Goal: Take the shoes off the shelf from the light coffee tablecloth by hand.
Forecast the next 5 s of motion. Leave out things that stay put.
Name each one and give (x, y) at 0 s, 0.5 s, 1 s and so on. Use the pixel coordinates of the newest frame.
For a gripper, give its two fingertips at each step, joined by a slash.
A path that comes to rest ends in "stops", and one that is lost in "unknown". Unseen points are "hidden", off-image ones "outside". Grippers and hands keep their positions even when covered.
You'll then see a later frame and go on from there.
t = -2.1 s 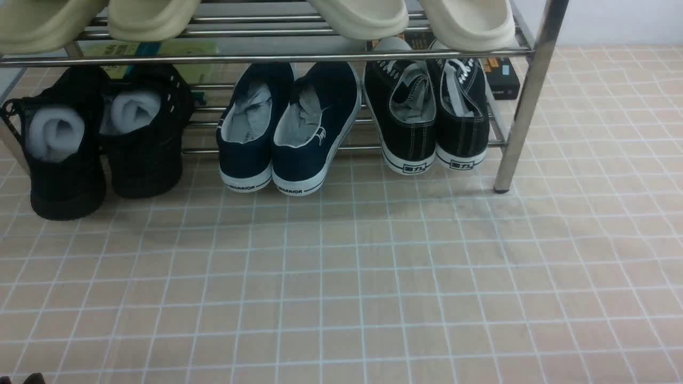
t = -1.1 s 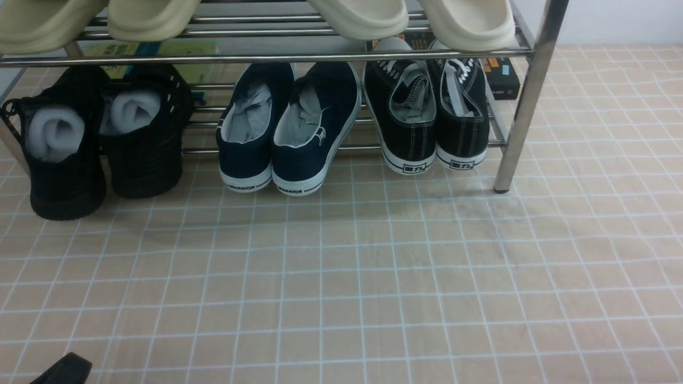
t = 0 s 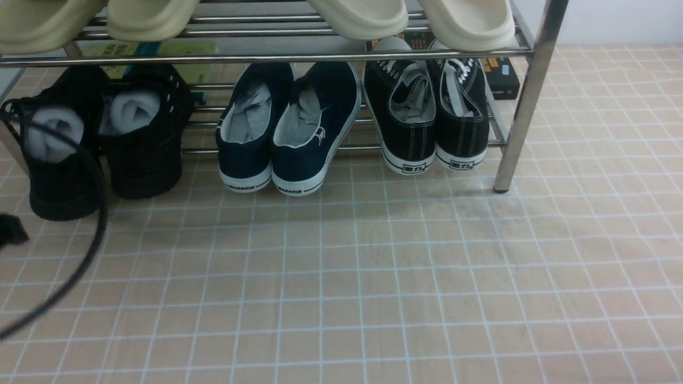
black mesh sneaker: (62, 145) (62, 145) (62, 145) (64, 146) (47, 152) (30, 201) (28, 265) (37, 285) (38, 292) stops
robot's left gripper: outside outside outside/(4, 121) (9, 159)/(38, 137) (25, 162)/(25, 162) outside outside outside outside (5, 149)/(6, 149) (78, 123)/(109, 111)

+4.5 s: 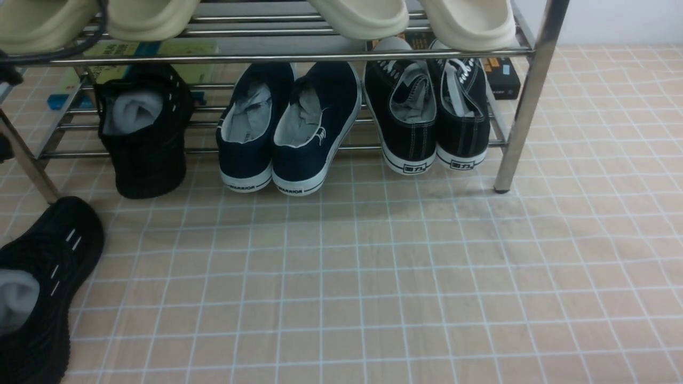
black mesh sneaker: (146, 130) (146, 130) (142, 133) (119, 148) (115, 223) (122, 268) (126, 279) (129, 286) stops
robot's left gripper: (5, 149)/(6, 149) (78, 123)/(109, 111) (111, 144)/(126, 138) (76, 142)/(77, 142) (60, 218)/(62, 218) (82, 276)/(83, 275) (80, 273)/(86, 270) (12, 241)/(36, 234) outside (34, 346)/(35, 346) (30, 373)/(32, 372)

